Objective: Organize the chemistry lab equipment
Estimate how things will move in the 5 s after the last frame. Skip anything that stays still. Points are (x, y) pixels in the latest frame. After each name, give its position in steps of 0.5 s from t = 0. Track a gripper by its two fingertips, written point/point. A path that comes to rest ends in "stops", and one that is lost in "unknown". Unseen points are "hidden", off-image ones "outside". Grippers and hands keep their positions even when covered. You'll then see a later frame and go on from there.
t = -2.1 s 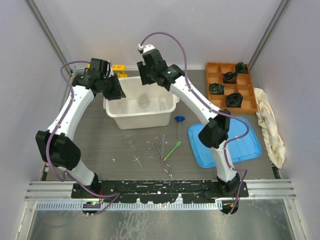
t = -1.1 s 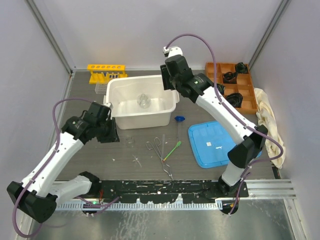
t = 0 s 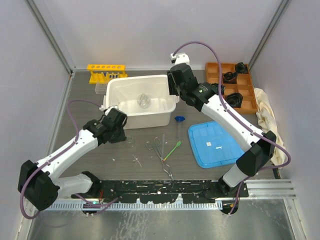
small clear glass bottle: (130, 141) (130, 141) (130, 141) (129, 126) (129, 110) (128, 94) (128, 102) (130, 99) (130, 101) stops
robot's left gripper: (121, 139)/(124, 138) (126, 139)/(129, 138) (129, 138)/(129, 138) (132, 124)/(133, 124) (132, 91)/(133, 91) (124, 89)/(125, 89) (125, 99)/(126, 98) (127, 95)/(128, 95) (127, 97)/(128, 97) (126, 100)/(130, 99) (124, 97)/(130, 95)
robot's right gripper: (172, 86)/(182, 84) (173, 87)/(183, 85) (173, 87)/(183, 85) (173, 87)/(183, 85) (174, 85)/(184, 83) (181, 79)/(190, 77) stops

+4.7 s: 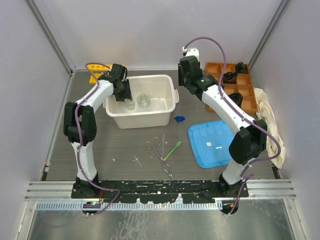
graduated cylinder with blue base: (179, 127) (179, 127) (179, 127) (179, 127) (179, 128) (178, 128) (177, 133) (176, 141) (175, 145) (176, 147) (177, 148)
robot's left gripper: (125, 101)/(131, 99) (124, 85)/(129, 84) (153, 104)/(158, 105) (163, 132)/(169, 135) (167, 141)/(176, 145) (175, 141)/(183, 144) (175, 141)/(180, 143) (172, 145)/(176, 147) (164, 160)/(171, 163) (173, 140)/(180, 146) (178, 136)/(183, 144)
robot's right gripper: (184, 79)/(193, 78) (183, 79)/(192, 78) (199, 77)/(208, 78) (224, 85)/(234, 89) (218, 106)/(228, 109) (217, 106)/(228, 109) (217, 106)/(227, 109) (214, 109)/(224, 112) stops

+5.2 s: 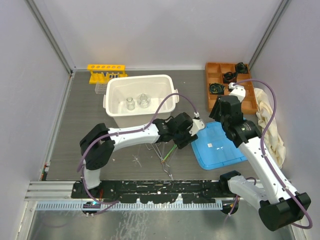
graduated cylinder with blue base: (177, 148) (177, 148) (177, 148) (177, 148) (178, 148) (181, 149) (187, 150) (176, 146) (164, 142) (158, 136) (158, 133)
robot's left gripper: (182, 136)/(186, 144) (180, 132)/(184, 139) (182, 133)/(185, 140) (183, 133)/(186, 139) (185, 133)/(188, 140) (185, 137)/(187, 140) (182, 140)/(183, 141) (173, 134)/(173, 135) (150, 137)/(151, 137) (141, 136)/(141, 136) (143, 135)/(143, 135)
robot's right gripper: (214, 109)/(224, 112) (216, 110)/(225, 113) (216, 110)/(225, 113) (215, 110)/(224, 113) (215, 110)/(224, 113) (215, 110)/(224, 113) (214, 110)/(223, 113) (210, 109)/(219, 112) (200, 109)/(209, 110) (188, 119)/(195, 120) (184, 123)/(190, 123)

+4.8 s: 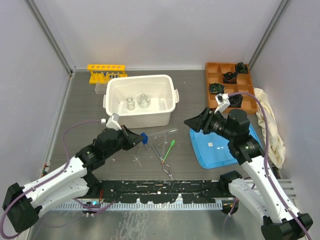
graduated cylinder with blue base: (158, 134) (160, 130) (162, 130) (163, 130) (163, 130) (165, 128) (167, 114) (159, 83) (153, 78) (156, 88) (156, 88)
robot's left gripper: (142, 137)/(142, 137) (145, 134)/(146, 134) (147, 135)/(147, 134) (148, 135)/(148, 134) (148, 135)/(148, 135) (143, 135)/(149, 131) (127, 115)/(138, 114) (132, 81)/(143, 78) (117, 66)/(124, 61) (115, 83)/(123, 79) (113, 85)/(122, 81)
robot's right gripper: (185, 121)/(191, 121) (182, 123)/(188, 123) (180, 122)/(185, 122) (176, 124)/(181, 123) (174, 125)/(177, 125) (174, 127)/(177, 127) (176, 107)/(179, 106) (164, 74)/(169, 73) (158, 67)/(163, 66) (156, 88)/(160, 86) (155, 80)/(159, 79)

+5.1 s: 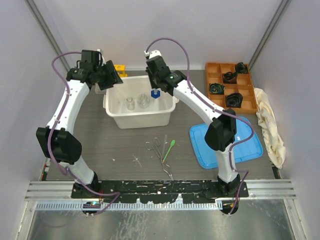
graduated cylinder with blue base: (155, 88) (159, 90) (159, 92) (159, 94) (159, 95) stops
robot's left gripper: (114, 86)/(122, 82) (116, 88)/(124, 84) (115, 89)/(124, 85) (115, 91)/(124, 87) (115, 92)/(124, 88) (115, 92)/(124, 89) (116, 92)/(124, 89) (122, 94)/(132, 92) (143, 115)/(152, 117) (134, 150)/(144, 153) (133, 153)/(143, 155)
robot's right gripper: (155, 82)/(159, 80) (159, 83)/(163, 82) (158, 85)/(162, 84) (157, 88)/(160, 87) (159, 89)/(162, 88) (157, 90)/(163, 88) (157, 88)/(166, 85) (170, 77)/(180, 75) (189, 90)/(199, 90) (179, 134)/(188, 132) (180, 134)/(190, 133)

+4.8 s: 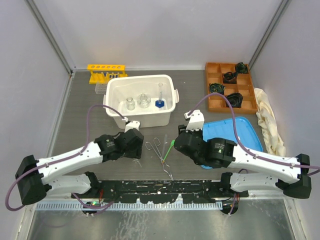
long-stemmed clear glass funnel: (138, 154) (138, 154) (138, 154) (138, 154) (140, 152) (145, 148) (146, 146) stops
robot's left gripper: (131, 151)/(140, 152) (136, 154)/(145, 156) (136, 152)/(145, 154) (141, 151)/(144, 152) (141, 152)/(142, 152) (144, 148)/(145, 148) (148, 144)/(149, 144) (144, 145)/(145, 146) (147, 146)/(147, 146) stops
robot's right gripper: (181, 134)/(190, 133) (179, 135)/(188, 133) (177, 136)/(187, 134) (177, 136)/(187, 135) (176, 138)/(186, 136) (158, 149)/(166, 146) (149, 145)/(156, 141) (151, 137)/(157, 133) (145, 139)/(149, 135) (143, 140)/(145, 137) (144, 139)/(144, 138)

